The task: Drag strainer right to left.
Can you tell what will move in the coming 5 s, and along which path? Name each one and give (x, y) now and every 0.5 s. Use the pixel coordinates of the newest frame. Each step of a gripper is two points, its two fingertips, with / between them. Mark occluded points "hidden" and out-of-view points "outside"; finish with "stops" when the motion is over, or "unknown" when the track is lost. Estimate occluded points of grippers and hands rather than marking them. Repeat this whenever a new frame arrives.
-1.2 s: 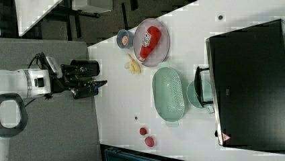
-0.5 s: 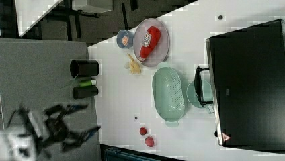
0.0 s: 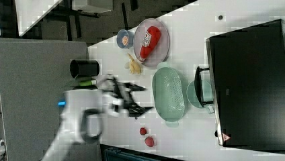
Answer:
green oval strainer: (168, 95) (167, 96) (165, 97) (162, 97) (155, 96) (146, 96) (138, 96) (132, 96) (126, 97) (121, 97) (119, 98)
robot gripper: (147, 89)/(154, 107) (154, 88)/(161, 106) (161, 88)/(168, 105) (161, 87)/(166, 104) (154, 87)/(157, 104) (147, 87)/(148, 103) (140, 88)/(140, 103) (133, 88)/(134, 103) (127, 89)/(128, 103) (119, 89)/(121, 103) (108, 88)/(112, 102)

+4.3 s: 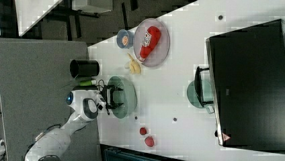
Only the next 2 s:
green oval strainer: (122, 97) (120, 97) (117, 98) stops
robot gripper: (123, 90)/(124, 104) (112, 88)/(115, 102) (101, 87)/(106, 101) (90, 79)/(97, 98) (85, 71)/(91, 96)

